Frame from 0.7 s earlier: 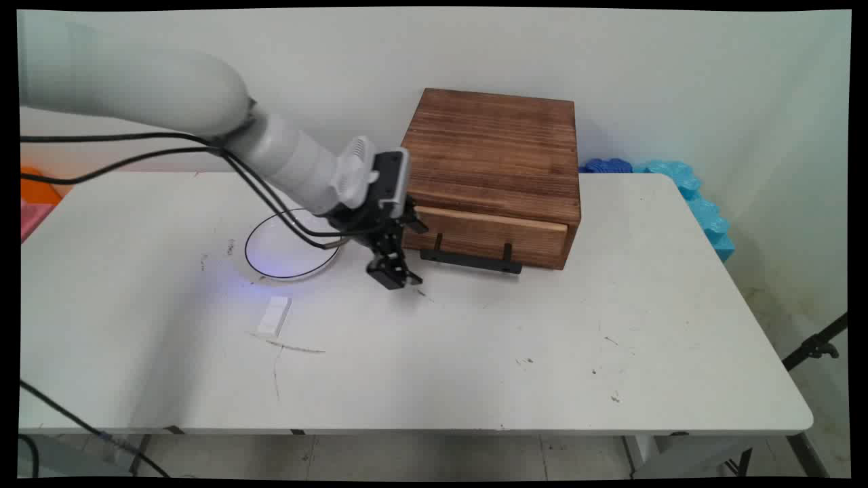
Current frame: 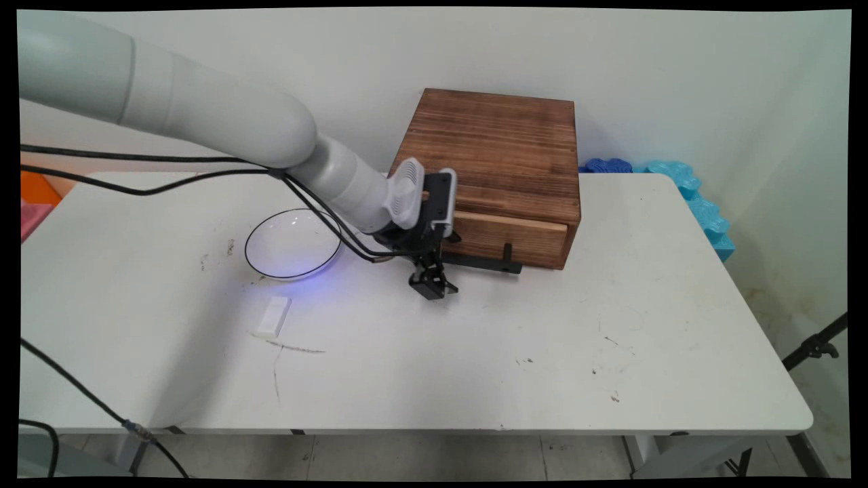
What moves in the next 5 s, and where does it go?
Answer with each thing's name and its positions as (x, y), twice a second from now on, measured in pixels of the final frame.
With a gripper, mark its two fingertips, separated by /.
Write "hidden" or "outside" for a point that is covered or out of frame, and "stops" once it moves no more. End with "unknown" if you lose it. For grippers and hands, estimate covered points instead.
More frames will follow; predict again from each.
wooden drawer with black handle: (486, 198) (486, 198) (485, 199) (484, 205) (482, 213) (479, 231) (476, 249) (473, 266) (470, 282) (466, 298) (464, 308)
silver table knife: hidden hidden hidden hidden hidden hidden hidden (484, 237) (482, 250) (480, 262) (478, 270)
silver fork: hidden hidden hidden hidden hidden hidden hidden (469, 291) (466, 307) (464, 323) (462, 333)
black robot gripper: (460, 239)/(442, 260) (464, 247)/(453, 265) (468, 256)/(462, 269) (465, 265)/(460, 278) (461, 276)/(457, 288) (454, 302)/(449, 315) (446, 328)/(441, 341) (438, 353)/(433, 366) (433, 374)/(428, 388) (428, 395)/(423, 409) (423, 409)/(418, 422)

